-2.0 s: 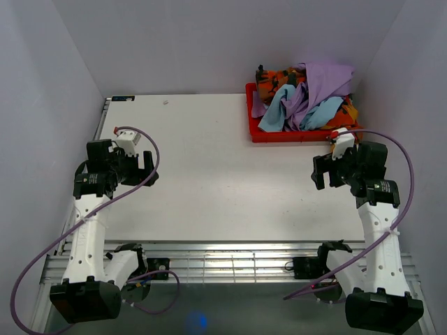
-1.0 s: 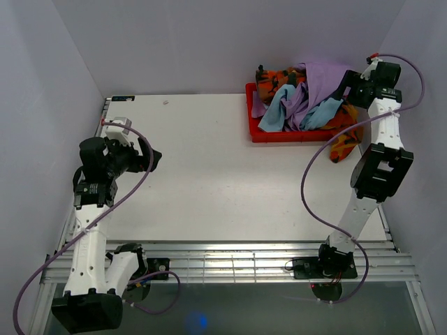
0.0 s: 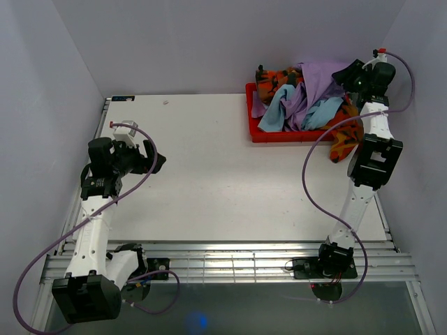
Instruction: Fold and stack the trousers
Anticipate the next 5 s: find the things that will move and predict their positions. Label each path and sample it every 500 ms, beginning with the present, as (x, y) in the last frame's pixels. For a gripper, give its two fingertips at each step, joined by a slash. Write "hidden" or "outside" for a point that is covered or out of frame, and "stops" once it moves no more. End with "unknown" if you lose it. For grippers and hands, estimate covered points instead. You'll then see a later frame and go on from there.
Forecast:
purple trousers: (311, 91) (315, 85) (311, 83) (301, 95) (293, 114) (293, 111) (293, 110) (316, 82) (325, 71) (332, 71) (349, 81)
light blue trousers: (299, 112) (299, 112) (299, 113) (299, 114) (299, 113) (299, 113) (299, 113) (293, 106) (293, 104) (296, 103) (298, 103)
robot's left gripper: (145, 156)/(165, 158) (145, 155)/(165, 157) (139, 149)/(160, 150) (133, 142)/(155, 141) (133, 138)/(156, 139) (135, 143)/(157, 143) (135, 144)/(157, 145) (135, 144)/(157, 145) (132, 143)/(155, 142) (131, 141)/(153, 140) (130, 139)/(153, 138)
robot's right gripper: (334, 75)/(340, 78) (345, 47)/(345, 47) (337, 19)/(337, 19) outside (288, 43)/(313, 35) (317, 85)/(339, 84) (313, 88)/(313, 88) (346, 35)/(346, 35) outside outside outside

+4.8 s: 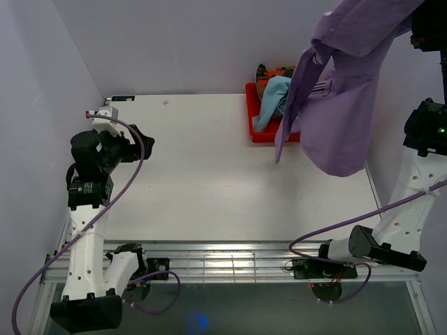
purple trousers: (342, 78) (358, 86) (318, 118) (278, 151) (236, 167) (211, 176) (213, 176) (212, 176) (211, 176) (216, 176) (221, 179)
robot's left gripper: (130, 139)/(153, 138) (130, 139)/(153, 138) (136, 136)/(157, 137) (138, 137)/(159, 140) (140, 141)/(160, 146) (150, 145)/(168, 151) (147, 139)/(166, 144) (147, 139)/(165, 143) (165, 139)/(180, 144) (198, 139)/(210, 150) (211, 149)/(217, 157)
robot's right gripper: outside outside outside (272, 74)/(272, 74) (192, 143)/(194, 141) (278, 117)/(294, 113) (298, 161)/(314, 164) (289, 167)/(289, 167) (261, 153)/(261, 153) (281, 164)/(281, 164) (293, 189)/(301, 186)

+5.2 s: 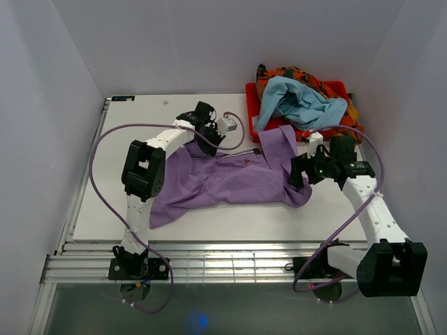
purple trousers: (221, 179) (214, 170) (217, 173) (219, 175) (221, 177) (221, 178) (220, 177) (221, 176) (228, 175) (270, 128) (294, 115)
robot's left gripper: (215, 154)/(215, 154) (199, 111)/(199, 111) (160, 119)/(160, 119) (131, 131)/(150, 130) (194, 129)/(207, 136) (184, 165)/(200, 169) (185, 164)/(200, 166) (210, 143)/(224, 154) (225, 162)/(226, 162) (276, 91)/(276, 91) (312, 40)/(312, 40)
robot's right gripper: (288, 181)/(305, 173) (264, 180)/(278, 172) (271, 184)/(271, 183) (264, 207)/(269, 192) (259, 166)/(271, 161) (265, 176)/(282, 170) (259, 173)/(273, 168) (258, 173)/(271, 169) (285, 162)/(302, 161) (307, 158)/(323, 154) (268, 186)/(278, 172)

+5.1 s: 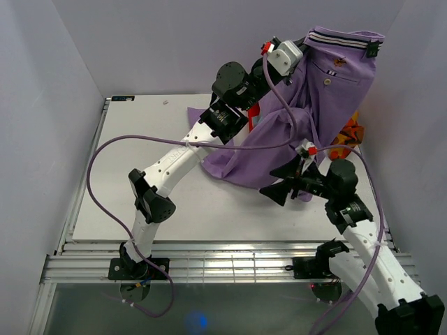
purple trousers: (297, 114) (287, 101) (277, 86) (250, 94) (228, 146) (214, 177) (213, 177) (217, 178) stops
robot's left gripper: (311, 38)/(311, 38) (296, 27)/(296, 27) (262, 13)/(262, 13) (184, 22)/(184, 22) (145, 102)/(145, 102) (128, 160)/(128, 160) (117, 162)/(117, 162) (121, 161)/(121, 161) (101, 134)/(117, 143) (136, 140)/(148, 146) (136, 147)/(136, 147)
robot's right gripper: (260, 188)/(269, 172) (215, 186)/(226, 167) (235, 168)/(241, 153) (315, 148)/(328, 134) (310, 181)/(318, 162) (293, 191)/(301, 170) (288, 210)/(293, 193) (315, 177)/(315, 176) (303, 184)/(308, 162) (294, 185)/(298, 168) (293, 157)/(300, 137)

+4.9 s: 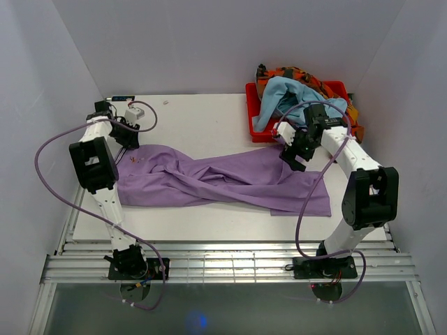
purple trousers: (217, 179) (216, 179) (216, 179) (215, 178) (200, 162) (210, 174) (201, 185) (196, 186) stops
robot's left gripper: (135, 145)/(139, 147) (132, 148)/(132, 148) (132, 148)/(132, 148) (131, 148)/(131, 148) (124, 121)/(124, 121) (72, 141)/(72, 141) (108, 210)/(108, 210) (89, 205)/(89, 205) (84, 176)/(101, 186) (88, 170)/(106, 177) (91, 175)/(110, 180)
robot's right gripper: (292, 169)/(300, 151) (289, 140)/(298, 122) (292, 140)/(296, 132) (297, 134)/(298, 131) (317, 114)/(317, 114) (330, 179)/(330, 179) (324, 221)/(324, 221) (328, 191)/(336, 171) (283, 167)/(292, 157) (252, 164)/(259, 155) (236, 169)/(243, 159)

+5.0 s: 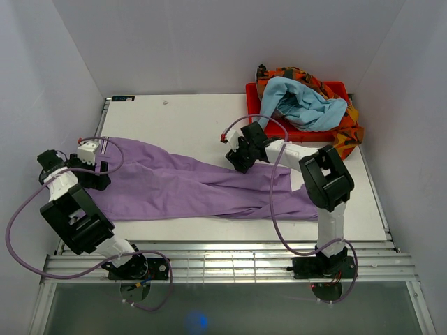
purple trousers: (193, 188) (193, 188) (198, 187) (204, 187) (206, 186) (201, 186) (196, 181) (191, 179) stops
robot's left gripper: (91, 175)/(110, 180) (92, 182)/(108, 186) (95, 186)/(110, 189) (96, 188)/(107, 191) (92, 171)/(106, 176) (139, 148)/(147, 150) (128, 140)/(132, 140) (117, 141)/(121, 141) (123, 144)/(136, 145) (206, 127)/(215, 138) (213, 161)/(220, 166)
robot's right gripper: (237, 169)/(243, 159) (253, 165)/(253, 165) (324, 144)/(324, 144) (367, 152)/(367, 152) (348, 154)/(367, 141) (301, 179)/(307, 172) (299, 170)/(311, 159) (313, 171)/(322, 163) (333, 173)/(343, 165) (333, 180)/(335, 178) (347, 159)/(348, 159)

